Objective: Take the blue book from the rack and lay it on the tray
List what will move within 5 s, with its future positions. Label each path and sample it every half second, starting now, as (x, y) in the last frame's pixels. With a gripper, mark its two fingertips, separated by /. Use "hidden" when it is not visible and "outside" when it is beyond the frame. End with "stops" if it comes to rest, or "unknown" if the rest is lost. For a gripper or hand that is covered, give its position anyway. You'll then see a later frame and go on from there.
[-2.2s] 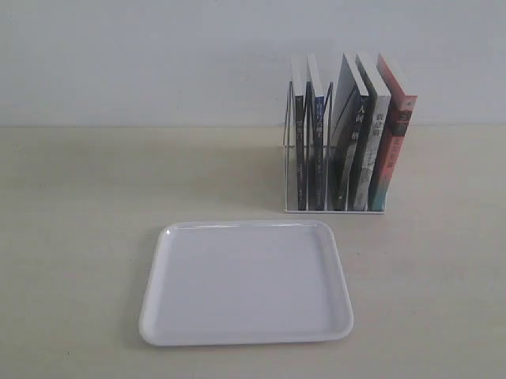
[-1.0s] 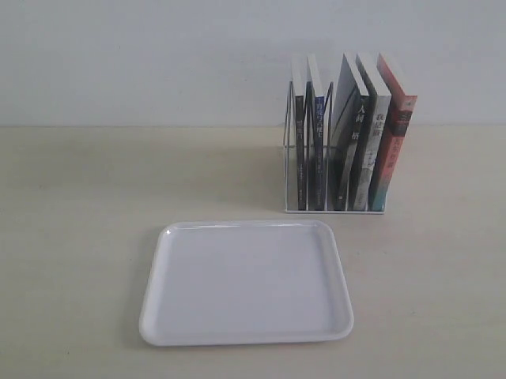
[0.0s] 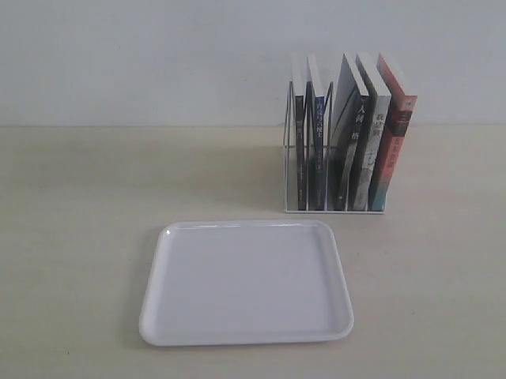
red and teal book: (387, 133) (387, 133) (387, 133) (387, 133) (387, 133) (387, 133) (387, 133) (390, 131) (395, 105) (402, 45) (398, 68)
robot's right gripper: outside outside outside outside (390, 25)/(422, 29) (388, 57)/(420, 56) (380, 90)/(410, 89) (383, 104)/(397, 104) (399, 28)/(414, 28) outside (397, 26)/(412, 26)

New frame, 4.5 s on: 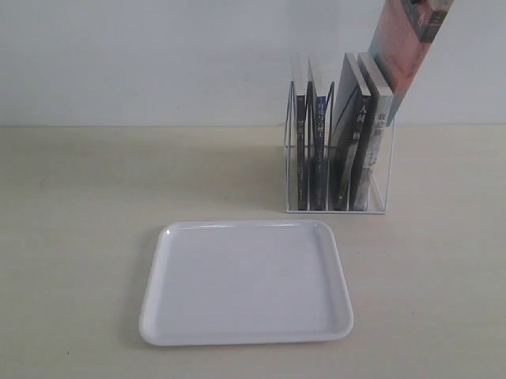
red and teal book: (402, 45) (398, 68) (395, 90) (392, 111) (390, 133) stops
grey-white book: (367, 132) (367, 132) (367, 132) (367, 132) (367, 132) (367, 132) (367, 132) (367, 132) (367, 132) (369, 123) (376, 100)
robot's right gripper: outside (397, 26)/(412, 26) (384, 75)/(398, 75) (382, 95)/(395, 95) (378, 47)/(414, 48) (363, 41)/(384, 45) (355, 64)/(381, 69) (362, 72)/(388, 74) (357, 76)/(383, 80) (359, 78)/(385, 81) (348, 103)/(369, 106)

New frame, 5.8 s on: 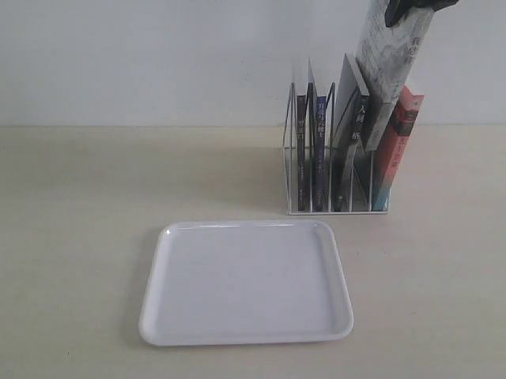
blue book: (316, 133) (316, 133) (316, 133) (316, 133) (316, 133) (316, 133) (317, 133) (318, 133) (320, 133) (324, 131) (337, 89)
grey-white book: (386, 63) (386, 63) (374, 107) (370, 121) (369, 125) stops
robot's right gripper: (382, 17)/(399, 19) (382, 18)/(399, 19) (364, 81)/(378, 82) (353, 83)/(381, 84) (347, 6)/(377, 12) (318, 43)/(338, 44) (305, 70)/(324, 72) (304, 81)/(322, 83) (301, 105)/(319, 106) (311, 102)/(320, 103) outside

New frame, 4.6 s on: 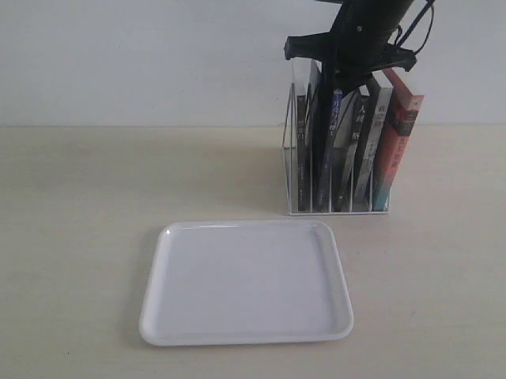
blue book: (325, 131) (339, 83) (355, 36) (317, 31) (221, 82) (180, 185) (244, 236) (276, 238) (305, 237) (317, 240) (283, 264)
white tray: (247, 283) (247, 283) (247, 283) (247, 283) (247, 283) (247, 283) (247, 283) (247, 283) (248, 283) (259, 281) (267, 286)
robot's right gripper: (315, 98)/(324, 99) outside outside outside (198, 19)/(215, 16) (120, 142)/(134, 134) (193, 192)/(206, 186) (268, 183)/(280, 178) (285, 182)/(296, 177) (271, 214)/(282, 209) (200, 263)/(244, 251)

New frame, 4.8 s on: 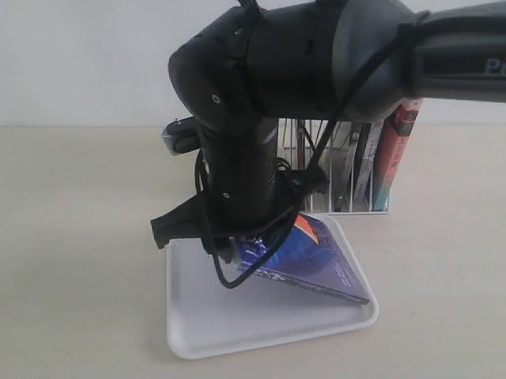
blue book: (294, 255) (261, 282) stops
robot's right gripper: (221, 260)/(261, 245) (147, 200)/(178, 196) (156, 152)/(156, 152) (166, 79)/(166, 79) outside (311, 222)/(311, 222) (485, 225)/(485, 225) outside outside outside outside

